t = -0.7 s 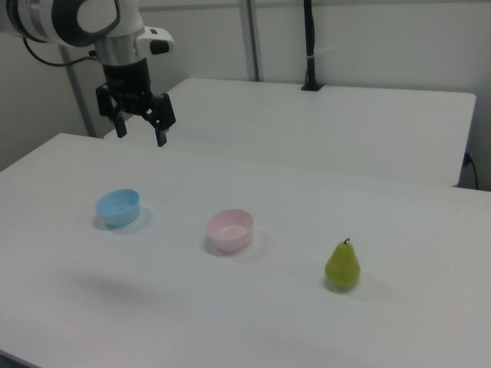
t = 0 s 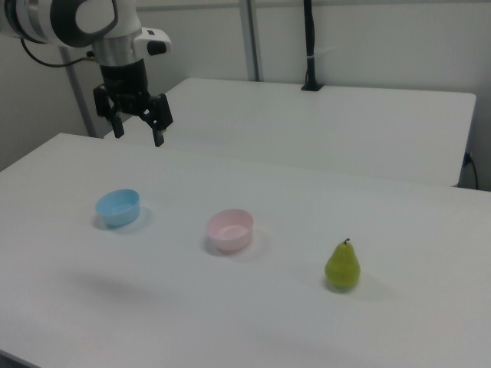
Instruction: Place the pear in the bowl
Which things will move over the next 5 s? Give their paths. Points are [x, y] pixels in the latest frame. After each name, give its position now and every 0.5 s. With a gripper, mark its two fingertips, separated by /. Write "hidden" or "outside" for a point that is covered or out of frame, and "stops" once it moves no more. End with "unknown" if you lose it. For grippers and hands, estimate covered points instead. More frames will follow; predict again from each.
green pear: [342, 267] [342, 267] [342, 267] [342, 267] [342, 267] [343, 267] [344, 266] [346, 265] [340, 255] [318, 221] [281, 195]
gripper: [159, 144]/[123, 137] [163, 144]/[126, 138] [208, 153]/[165, 153] [293, 179]/[251, 181] [344, 228]/[302, 230] [365, 250]/[322, 252] [358, 259]/[331, 260] [358, 259]/[335, 260] [357, 256]/[335, 257] [337, 224]/[315, 226] [279, 174]/[258, 175]

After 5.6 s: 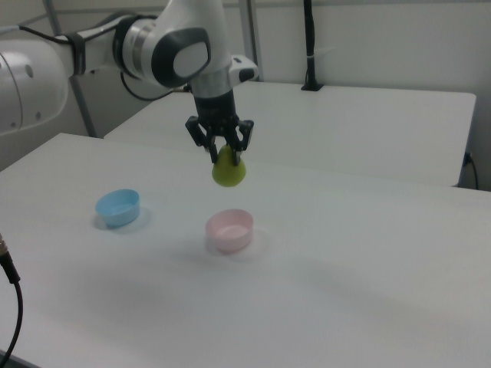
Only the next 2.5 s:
green pear: [229, 166] [231, 197] [234, 221] [235, 222] stops
gripper: [237, 163]/[218, 161] [235, 197]/[217, 196] [241, 218]/[224, 218] [249, 213]/[216, 212] [223, 164]/[186, 163] [172, 139]/[136, 135]

